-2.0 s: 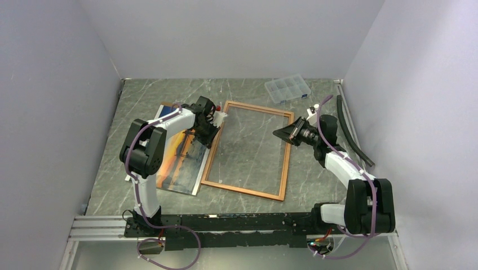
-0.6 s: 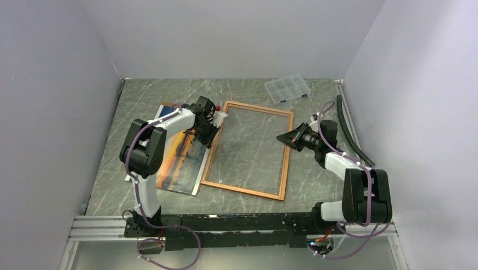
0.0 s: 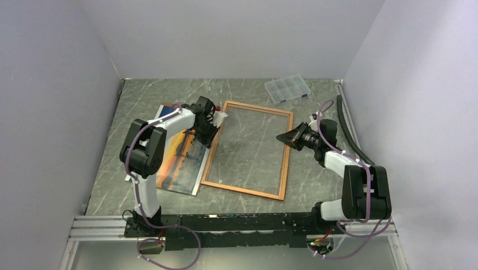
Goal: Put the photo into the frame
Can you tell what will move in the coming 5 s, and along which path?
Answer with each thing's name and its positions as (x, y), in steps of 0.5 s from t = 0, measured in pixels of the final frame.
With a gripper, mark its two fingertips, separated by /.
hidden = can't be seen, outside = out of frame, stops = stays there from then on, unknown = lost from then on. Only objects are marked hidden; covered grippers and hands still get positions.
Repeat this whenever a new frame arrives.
robot's right gripper: (277, 137)/(277, 137) (278, 133)/(278, 133) (276, 132)/(276, 132) (275, 129)/(275, 129) (272, 128)/(272, 128) (269, 125)/(269, 125) (268, 127)/(268, 127) (272, 131)/(272, 131) (274, 134)/(274, 135) (275, 136)/(275, 136) (277, 142)/(277, 142)

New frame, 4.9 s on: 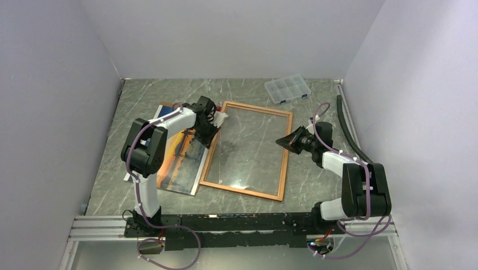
robot's right gripper: (277, 141)/(277, 141) (277, 141)/(277, 141) (277, 139)/(277, 139) (277, 139)/(277, 139) (277, 138)/(277, 138) (276, 139)/(276, 139) (275, 138)/(275, 139) (273, 133)/(273, 133) (271, 132)/(271, 132) stops

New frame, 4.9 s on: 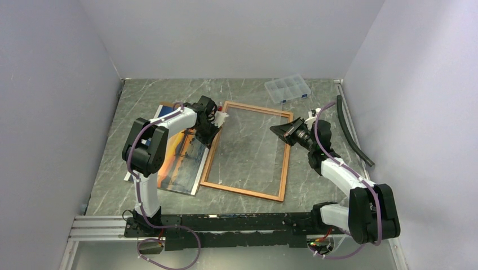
robot's right gripper: (271, 128)/(271, 128) (274, 132)/(274, 132) (277, 139)/(277, 139) (277, 137)/(277, 137) (275, 134)/(275, 134) stops

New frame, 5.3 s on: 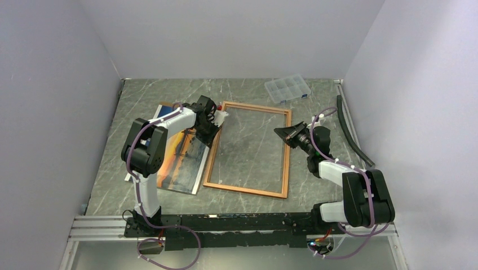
robot's left gripper: (211, 147)/(211, 147) (211, 147)/(211, 147) (211, 147)/(211, 147) (211, 147)/(211, 147) (211, 146)/(211, 146) (212, 146)/(212, 146) (198, 127)/(199, 127) (128, 128)/(137, 129) (133, 145)/(138, 146) (137, 149)/(140, 149) (141, 149)/(143, 149)
robot's right gripper: (275, 129)/(275, 129) (274, 133)/(275, 135) (273, 135)/(282, 141) (275, 135)/(288, 142) (276, 133)/(288, 141) (270, 144)/(283, 151) (241, 137)/(255, 140) (188, 139)/(203, 139) (194, 152)/(210, 152) (196, 155)/(211, 156) (194, 154)/(208, 156)

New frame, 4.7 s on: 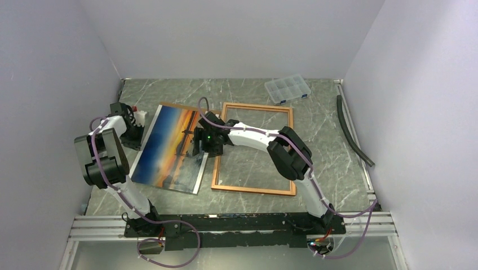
robot's left gripper: (139, 149)/(141, 150) (143, 149)/(144, 149) (143, 147)/(143, 147) (142, 145)/(146, 145) (132, 149)/(136, 150) (133, 153)/(136, 154) (139, 158)/(140, 158) stops
robot's right gripper: (194, 155)/(209, 156) (194, 154)/(208, 157) (193, 155)/(206, 158) (192, 156)/(206, 159) (192, 159)/(206, 162) (192, 177)/(207, 179) (190, 186)/(204, 187) (187, 180)/(200, 182) (186, 175)/(197, 177) (197, 180)/(208, 184) (194, 178)/(206, 181)

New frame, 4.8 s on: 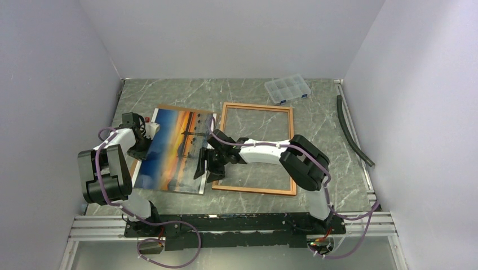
sunset photo: (177, 150) (177, 150) (175, 149) (175, 149) (174, 149) (172, 147) (169, 144) (168, 144) (201, 102) (227, 103) (226, 125)
robot's left gripper: (141, 159)/(142, 160) (142, 160)/(142, 160) (142, 160)/(142, 160) (143, 160)/(143, 160) (144, 161)/(144, 161) (144, 161)/(144, 161) (144, 161)/(144, 161) (144, 161)/(144, 161) (138, 135)/(145, 137) (138, 137)/(145, 139) (138, 139)/(145, 141)
robot's right gripper: (195, 178)/(207, 181) (195, 181)/(209, 182) (190, 177)/(203, 180) (187, 171)/(199, 175) (194, 180)/(207, 183) (188, 173)/(199, 177) (183, 163)/(191, 166) (187, 164)/(189, 165) (204, 143)/(204, 143) (255, 136)/(255, 136) (226, 158)/(226, 158)

